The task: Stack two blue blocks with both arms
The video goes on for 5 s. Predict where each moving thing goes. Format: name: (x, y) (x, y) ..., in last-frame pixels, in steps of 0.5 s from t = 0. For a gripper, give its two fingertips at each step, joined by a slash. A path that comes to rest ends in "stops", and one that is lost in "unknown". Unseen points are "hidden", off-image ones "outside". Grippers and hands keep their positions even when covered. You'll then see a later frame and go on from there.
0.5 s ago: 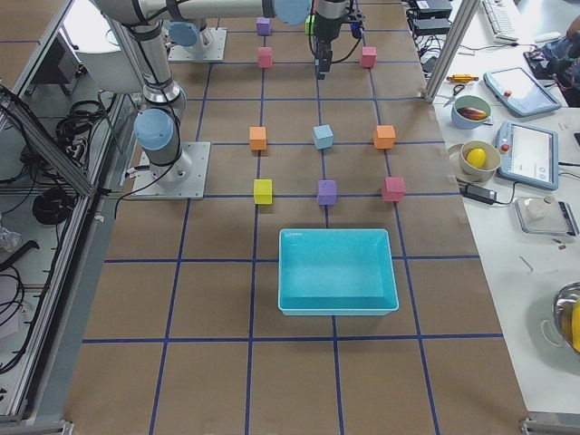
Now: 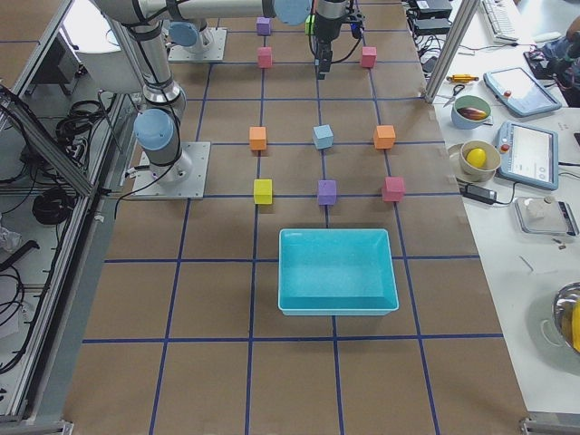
light blue block: (323, 137) (323, 137) (323, 137) (323, 137) (323, 137) (323, 137) (323, 137) (329, 125) (342, 103) (340, 98) (339, 93)
left gripper: (321, 79)/(321, 72) (326, 91)/(327, 83) (331, 102)/(333, 94) (334, 114)/(336, 105) (331, 126)/(331, 116) (327, 137)/(325, 127) (327, 143)/(324, 132) (334, 131)/(331, 121) (346, 109)/(343, 99) (344, 103)/(343, 94) (343, 97)/(342, 88)

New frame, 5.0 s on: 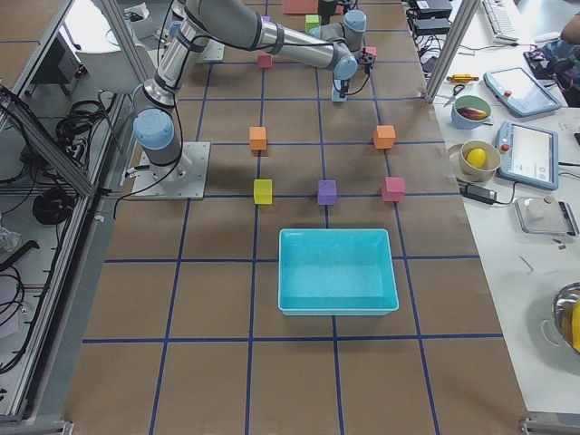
light blue block: hidden hidden (324, 56) (332, 55) (346, 52) (343, 66) (342, 76) stops
left gripper: (343, 97)/(342, 88) (346, 95)/(345, 86) (349, 94)/(349, 85) (341, 91)/(342, 82) (325, 86)/(326, 78) (322, 82)/(323, 74) (319, 78)/(319, 70) (315, 75)/(315, 68) (313, 77)/(314, 70) stops
right gripper: (324, 38)/(324, 30) (323, 47)/(323, 38) (323, 55)/(323, 47) (331, 57)/(331, 49) (345, 55)/(345, 46) (342, 69)/(342, 61) (340, 79)/(340, 71) (340, 83)/(341, 74) outside outside outside

